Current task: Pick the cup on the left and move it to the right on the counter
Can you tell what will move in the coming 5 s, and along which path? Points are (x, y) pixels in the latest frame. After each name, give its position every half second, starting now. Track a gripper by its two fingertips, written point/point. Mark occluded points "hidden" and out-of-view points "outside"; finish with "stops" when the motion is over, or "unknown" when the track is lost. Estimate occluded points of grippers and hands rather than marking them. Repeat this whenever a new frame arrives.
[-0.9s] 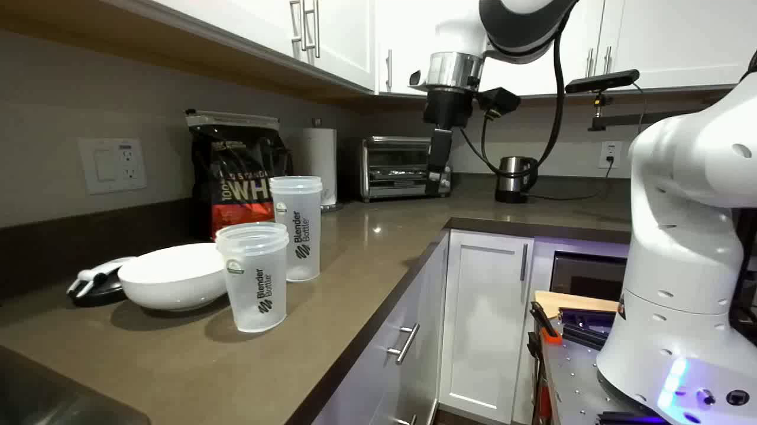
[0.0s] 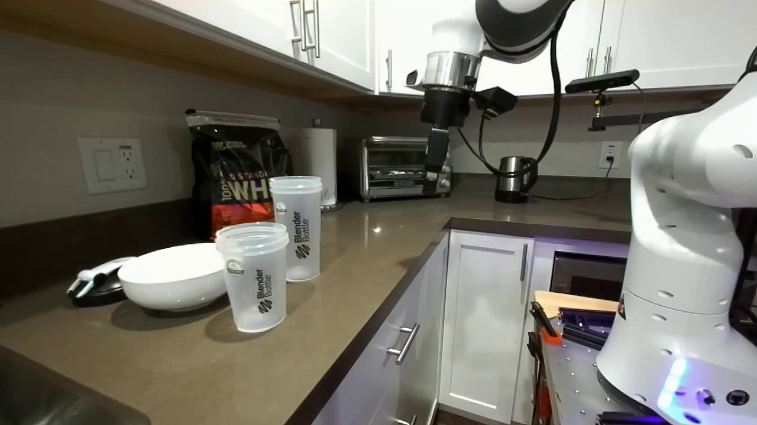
short translucent shaker cup: (254, 276) (254, 276) (254, 276) (254, 276) (254, 276) (254, 275) (254, 274) (253, 273) (296, 251) (349, 223) (402, 206)
gripper: (430, 187)/(428, 195) (404, 188)/(401, 197) (357, 198)/(345, 206) (311, 200)/(294, 208) (272, 219)/(252, 232) (254, 249)/(240, 265) (254, 266)/(251, 274) (254, 266)/(253, 269) (276, 238)/(277, 240) (346, 206)/(347, 207) (402, 194)/(402, 195)

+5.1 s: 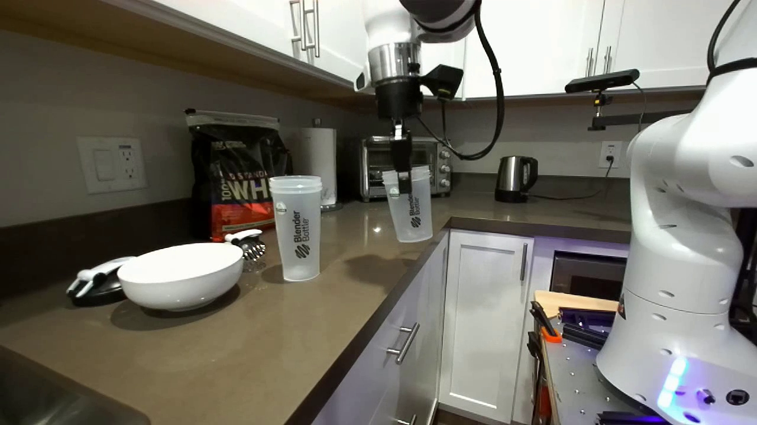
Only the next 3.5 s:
short translucent shaker cup: (409, 204) (408, 192) (393, 184) (389, 192) (390, 207) stops
gripper: (407, 193)/(406, 194) (404, 184)/(403, 184) (387, 177)/(385, 178) (383, 187)/(381, 187) (383, 200)/(381, 200) (384, 198)/(382, 199) (385, 199)/(381, 200) (392, 190)/(379, 194)

